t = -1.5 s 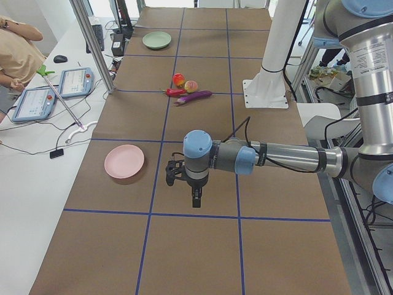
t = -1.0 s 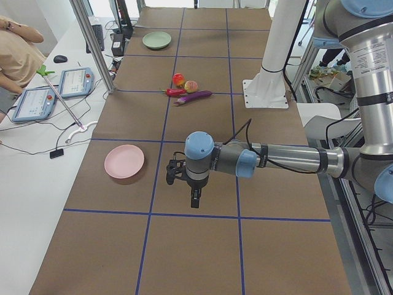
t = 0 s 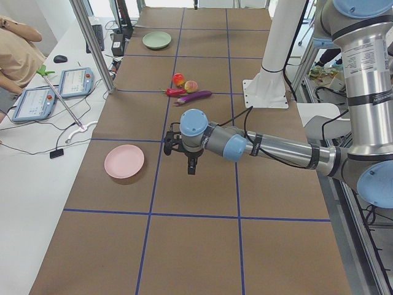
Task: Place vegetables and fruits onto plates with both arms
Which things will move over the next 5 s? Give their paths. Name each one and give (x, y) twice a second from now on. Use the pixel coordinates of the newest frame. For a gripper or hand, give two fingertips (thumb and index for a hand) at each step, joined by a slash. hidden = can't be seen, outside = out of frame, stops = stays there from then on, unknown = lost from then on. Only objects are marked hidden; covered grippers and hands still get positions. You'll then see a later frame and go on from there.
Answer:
purple eggplant: (194, 96) (194, 96) (194, 96) (194, 96) (194, 96) (193, 96) (188, 100) (166, 121) (144, 142) (129, 154) (121, 157)
robot's left gripper: (192, 171)/(194, 151) (190, 129)/(189, 113) (189, 104)/(184, 92) (187, 102)/(181, 92) (186, 103)/(180, 94) (186, 103)/(181, 96) (184, 99)/(182, 96) (167, 108)/(165, 104) (134, 145)/(132, 140) (115, 161)/(111, 157) (110, 162)/(104, 157)
robot's right gripper: (195, 9)/(194, 5) (196, 10)/(194, 6) (196, 12)/(194, 8) (196, 12)/(194, 8) (196, 12)/(194, 8) (196, 12)/(195, 8) (196, 13)/(194, 9) (195, 15)/(193, 11) (195, 18)/(194, 14) stops

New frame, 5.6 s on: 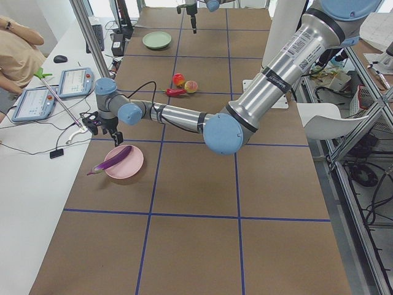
red pomegranate: (179, 80) hidden hidden hidden hidden hidden hidden hidden hidden (159, 49) (155, 36)
robot's left gripper: (117, 147)/(106, 136) (143, 122)/(134, 110) (161, 108)/(151, 96) (179, 101)/(169, 91) (180, 101)/(171, 91) (180, 101)/(171, 91) (180, 101)/(171, 91) (180, 100)/(171, 91) (182, 97)/(173, 87) (183, 93)/(178, 82) (177, 92)/(177, 82)
robot's right gripper: (195, 32)/(194, 28) (194, 54)/(196, 49) (185, 68)/(189, 62) (177, 74)/(182, 68) (174, 77)/(180, 72) (174, 78)/(180, 74) (175, 78)/(179, 75) (175, 79)/(180, 76) (169, 69)/(174, 68) (154, 47)/(158, 43) (152, 35)/(153, 30)

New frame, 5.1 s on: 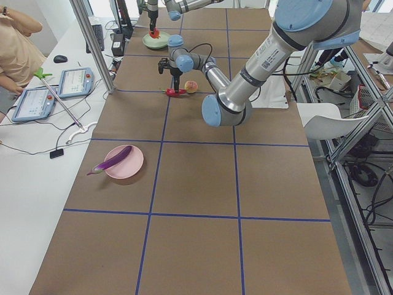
red chili pepper: (175, 92) (175, 92) (174, 91) (173, 90) (159, 95) (137, 110) (115, 142) (115, 154) (118, 162) (122, 165) (124, 167)
robot's left gripper: (176, 93)/(177, 83) (172, 94)/(174, 84) (173, 95)/(175, 87) (178, 95)/(179, 90) (166, 94)/(166, 90) (139, 114)/(140, 111) (120, 145)/(120, 141) (121, 159)/(119, 156) (127, 163)/(123, 160) (133, 166)/(124, 160) (129, 155)/(117, 145)
robot's right gripper: (152, 33)/(154, 28) (156, 31)/(157, 26) (156, 31)/(158, 24) (154, 29)/(156, 22) (154, 27)/(156, 21) (155, 27)/(158, 21) (157, 29)/(160, 23) (160, 29)/(163, 24) (162, 27)/(165, 22) (164, 28)/(167, 23) (172, 41)/(177, 36)

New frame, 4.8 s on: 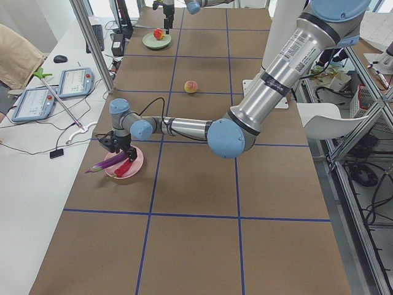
yellow-pink peach: (191, 87) (191, 87) (191, 87) (191, 87) (191, 87) (191, 87) (190, 87) (188, 85) (177, 73) (167, 60) (159, 47)
robot's left gripper: (131, 162)/(119, 153) (130, 145)/(119, 134) (136, 139)/(125, 128) (137, 136)/(126, 125) (139, 135)/(127, 124) (140, 134)/(129, 123) (140, 134)/(129, 123) (141, 133)/(130, 121) (142, 130)/(131, 119) (146, 126)/(135, 114) (149, 122)/(139, 111)
robot's right gripper: (167, 34)/(171, 28) (180, 52)/(185, 47) (189, 71)/(196, 66) (187, 82)/(196, 78) (188, 85)/(197, 81) (186, 85)/(195, 81) (184, 86)/(193, 84) (183, 88)/(193, 85) (180, 83)/(189, 80) (160, 60)/(168, 57) (148, 43)/(154, 38)

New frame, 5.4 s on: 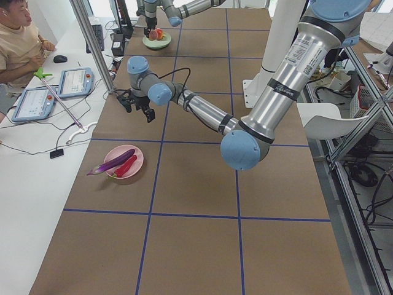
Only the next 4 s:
human hand on the left: (41, 58)/(45, 60) (39, 66)/(43, 69) (38, 68)/(42, 72) (38, 68)/(42, 71) (40, 66)/(45, 69) (50, 62)/(56, 64) (57, 58)/(65, 60) stops
human hand on the right: (50, 50)/(56, 49) (54, 50)/(59, 48) (54, 50)/(59, 47) (51, 50)/(57, 47) (51, 51)/(56, 48) (54, 53)/(60, 52) (56, 55)/(63, 55) stops
robot's left gripper: (149, 121)/(139, 110) (148, 127)/(140, 114) (146, 146)/(146, 130) (163, 160)/(166, 142) (179, 178)/(185, 160) (192, 185)/(197, 165) (193, 186)/(198, 166) (194, 191)/(198, 171) (192, 200)/(195, 180)
robot's right gripper: (148, 37)/(153, 31) (150, 37)/(155, 29) (157, 30)/(161, 25) (178, 20)/(181, 15) (193, 14)/(193, 9) (200, 9)/(199, 5) stops

